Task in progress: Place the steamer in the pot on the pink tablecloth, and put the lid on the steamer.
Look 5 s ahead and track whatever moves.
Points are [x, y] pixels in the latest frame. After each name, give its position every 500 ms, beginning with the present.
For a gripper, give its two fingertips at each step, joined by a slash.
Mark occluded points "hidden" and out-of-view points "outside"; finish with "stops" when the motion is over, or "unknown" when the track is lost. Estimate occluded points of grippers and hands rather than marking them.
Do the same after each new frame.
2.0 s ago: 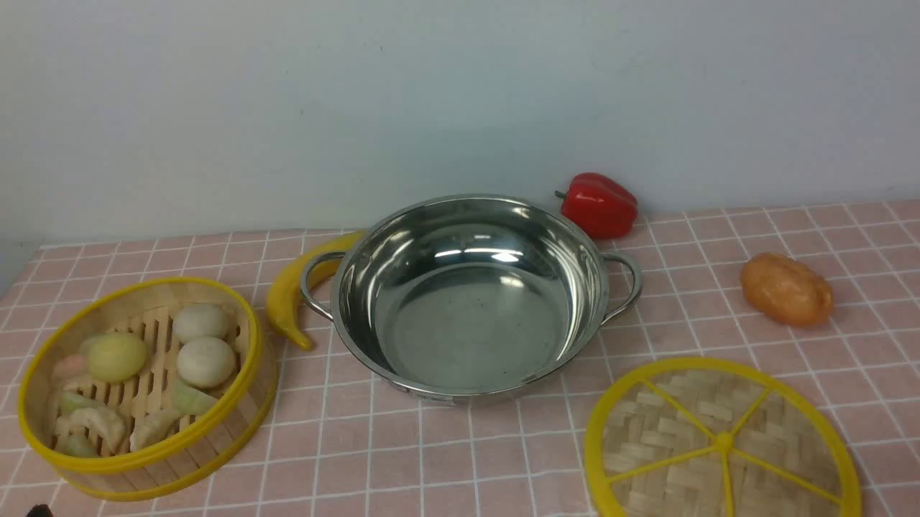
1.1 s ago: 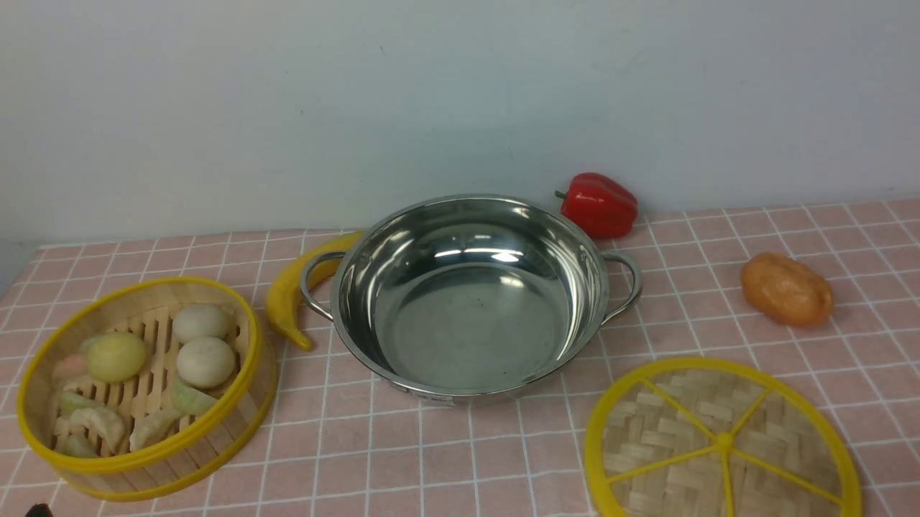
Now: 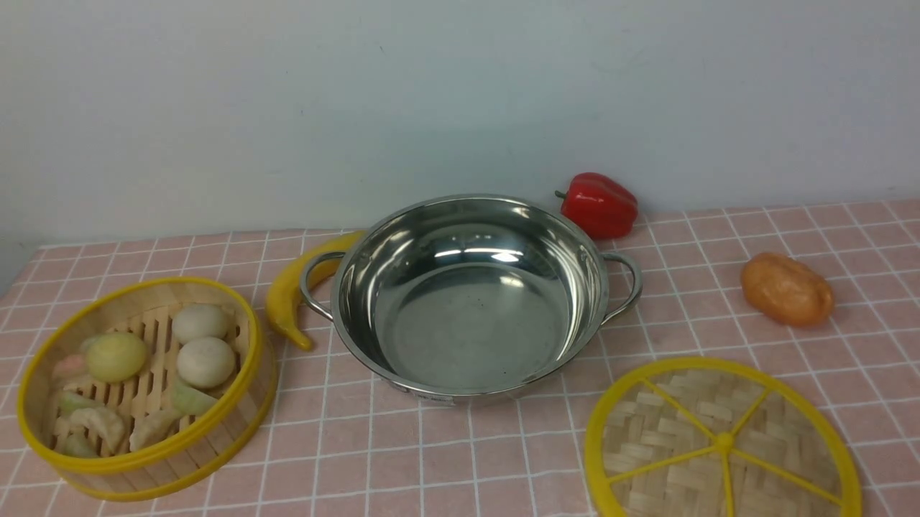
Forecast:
bamboo steamer basket with yellow rim: [148, 388] [148, 388] [148, 388] [148, 388] [148, 388] [150, 353] [154, 267] [309, 225] [416, 262] [462, 282] [467, 290]
robot's left gripper: outside outside [20, 361]/[59, 352] outside outside/[27, 401] [30, 420]/[35, 418] outside [296, 207]/[300, 206] [360, 227]/[364, 227] [374, 271]/[377, 271] [374, 278]/[388, 278]
robot's right gripper: outside outside outside [911, 416]/outside [898, 435]/outside [884, 456]/[916, 461] [881, 467]/[913, 472] [881, 467]/[914, 472] [880, 477]/[912, 482] stops

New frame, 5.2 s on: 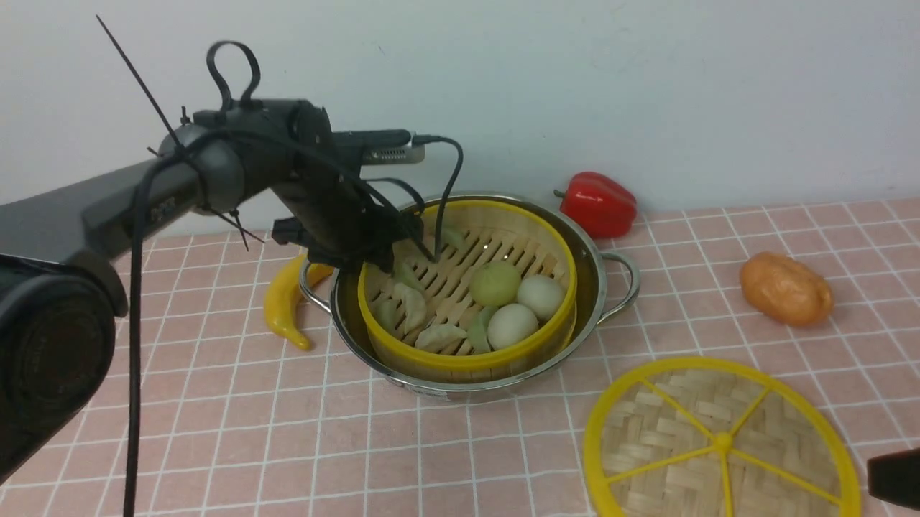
woven steamer lid with yellow spokes: [723, 451] [723, 451] [723, 451] [723, 451] [723, 451] [723, 451] [726, 452] [733, 449] [628, 295] [521, 236] [477, 253]
robot's left gripper: [362, 263]/[391, 263] outside/[310, 9] outside outside outside [7, 470]/[11, 471] stops
robot's right gripper: [880, 478]/[912, 484] [830, 311]/[852, 319] [677, 346]/[691, 348] [638, 496]/[667, 484] [727, 415]/[758, 404] [708, 405]/[737, 399] [706, 440]/[734, 434] [733, 450]/[750, 445] [695, 257]/[714, 252] [503, 200]/[519, 196] [477, 225]/[491, 221]

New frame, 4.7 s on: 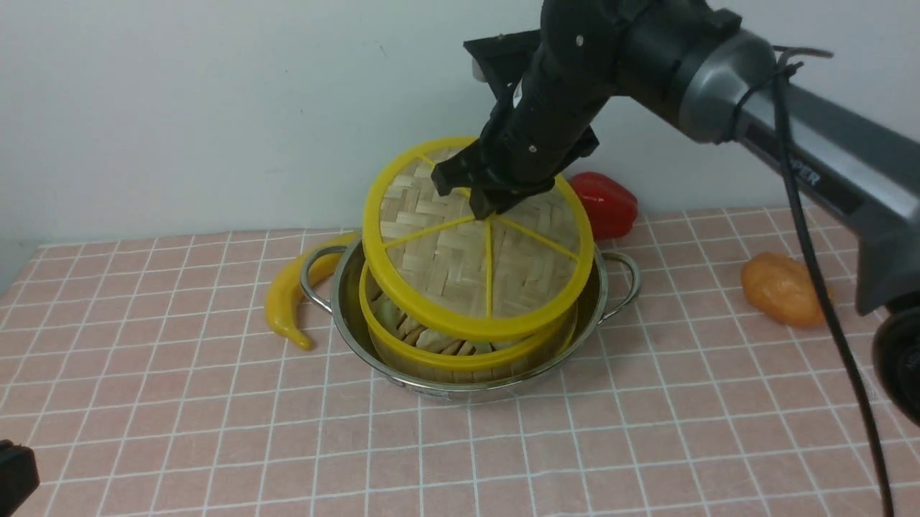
woven steamer lid with yellow spokes: [477, 238] [477, 263] [477, 276] [467, 273] stops
robot's left gripper: [7, 467]/[10, 469] [7, 469]/[11, 470] [7, 469]/[11, 471] [8, 470]/[12, 472] [9, 472]/[12, 474] [10, 476]/[15, 479] outside outside outside stops
robot's right gripper: [480, 207]/[495, 203] [476, 230]/[490, 226] [472, 242]/[486, 237] [456, 235]/[469, 230] [452, 243]/[465, 237] [446, 245]/[469, 235] outside [797, 119]/[819, 108] [772, 337]/[772, 337] [778, 328]/[780, 327] outside

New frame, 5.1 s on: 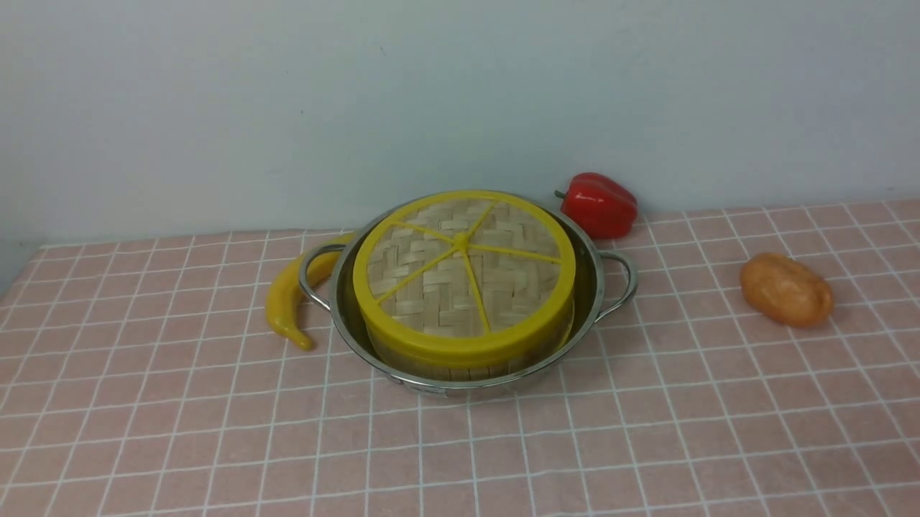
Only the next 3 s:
robot's left gripper: outside outside outside [14, 514]/outside outside stops

